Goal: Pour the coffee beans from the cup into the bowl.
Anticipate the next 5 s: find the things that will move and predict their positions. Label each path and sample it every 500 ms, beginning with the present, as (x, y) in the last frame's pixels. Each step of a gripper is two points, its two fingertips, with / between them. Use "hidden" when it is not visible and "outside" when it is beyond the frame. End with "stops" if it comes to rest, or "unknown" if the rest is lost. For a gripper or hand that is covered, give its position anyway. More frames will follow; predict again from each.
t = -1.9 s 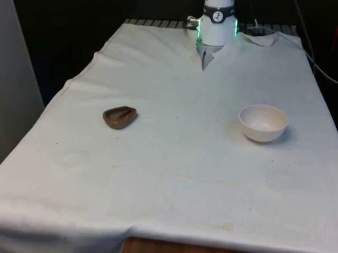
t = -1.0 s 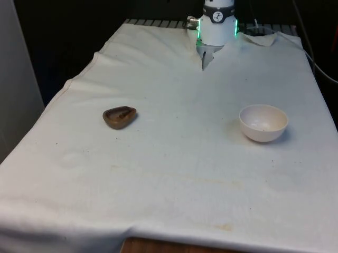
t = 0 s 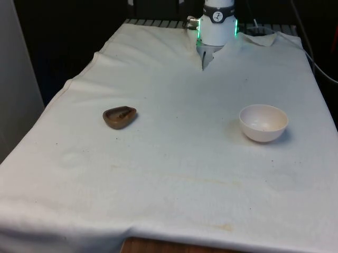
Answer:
black robot gripper: (135, 16)/(178, 14) (129, 39)/(170, 37) (125, 60)/(163, 56) (119, 72)/(156, 68) (111, 79)/(146, 74) (102, 86)/(136, 82) (93, 99)/(128, 92) (91, 111)/(125, 101) (90, 118)/(123, 107) (89, 122)/(121, 109) (86, 128)/(117, 113)

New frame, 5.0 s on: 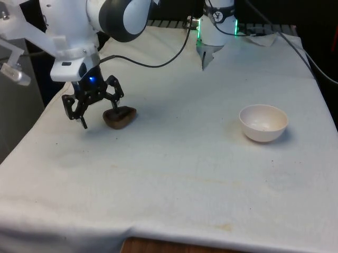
brown wooden cup: (119, 117) (119, 117) (119, 117) (119, 117) (120, 118) (120, 119) (125, 109) (132, 101) (138, 95) (144, 89) (153, 78)
dark coffee beans: (123, 115) (123, 115) (123, 115) (123, 115) (123, 115) (123, 116) (129, 107) (135, 99) (139, 93) hidden hidden
black robot gripper: (86, 128)/(117, 113) (89, 129)/(119, 114) (90, 129)/(120, 115) (92, 130)/(119, 117) (98, 128)/(115, 120) (105, 127)/(110, 123) (108, 118)/(114, 114) (114, 110)/(120, 105) (119, 103)/(125, 99) (126, 97)/(132, 92) (135, 87)/(141, 82)

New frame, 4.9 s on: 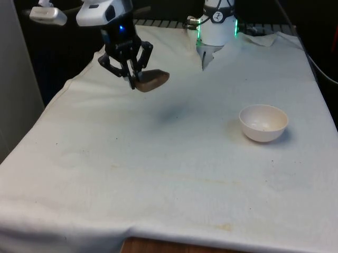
brown wooden cup: (151, 80) (160, 71) (167, 72) (167, 73) (169, 71) (171, 70) (178, 66) (186, 62) (194, 58) stops
black robot gripper: (133, 89)/(139, 84) (142, 80)/(148, 75) (148, 80)/(154, 75) (148, 80)/(154, 76) (149, 78)/(156, 74) (151, 75)/(158, 72) (158, 71)/(165, 68) (166, 67)/(173, 64) (175, 63)/(182, 60) stops

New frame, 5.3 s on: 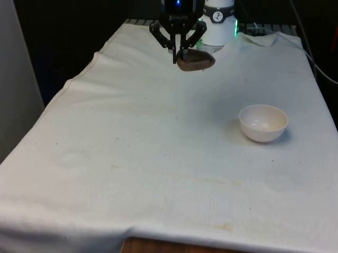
brown wooden cup: (194, 60) (198, 61) (202, 61) (208, 61) (214, 62) (223, 65) (232, 69) (238, 74) (243, 80) (246, 81) (246, 79)
black robot gripper: (174, 63)/(182, 61) (177, 63)/(185, 62) (181, 62)/(189, 61) (187, 60)/(195, 60) (194, 59)/(202, 60) (203, 60)/(211, 61) (213, 63)/(221, 64) (220, 66)/(227, 69) (227, 70)/(234, 73) (231, 69)/(237, 73) (232, 64)/(239, 68)

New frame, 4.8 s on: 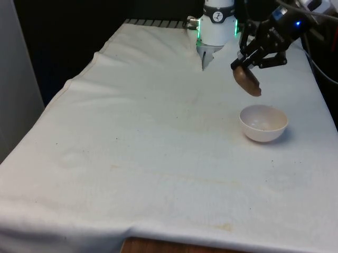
brown wooden cup: (247, 81) (246, 76) (251, 71) (257, 70) (262, 71) (267, 72) (267, 73) (266, 76) (266, 78) (268, 75) (271, 69)
dark coffee beans: hidden hidden (261, 124) (266, 113) (262, 128) hidden hidden hidden hidden (267, 115) (263, 126)
black robot gripper: (232, 67)/(238, 71) (233, 60)/(239, 64) (239, 54)/(245, 59) (247, 51)/(252, 56) (254, 51)/(258, 56) (259, 53)/(263, 57) (261, 54)/(264, 59) (261, 58)/(264, 62) (261, 59)/(265, 63) (264, 55)/(268, 59) (268, 49)/(272, 53)

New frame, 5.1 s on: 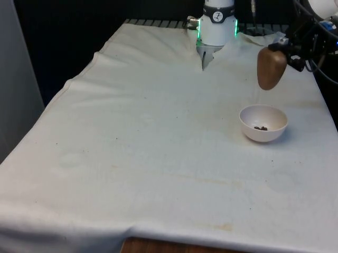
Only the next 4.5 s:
brown wooden cup: (271, 67) (273, 63) (276, 59) (278, 56) (274, 53) (266, 50) (254, 53) (245, 58) (235, 66) (224, 68)
black robot gripper: (269, 47)/(273, 52) (271, 43)/(275, 47) (274, 38)/(278, 43) (275, 34)/(279, 39) (271, 30)/(275, 36) (262, 29)/(266, 34) (250, 31)/(254, 36) (240, 37)/(244, 42) (230, 46)/(233, 51) (217, 49)/(221, 54)

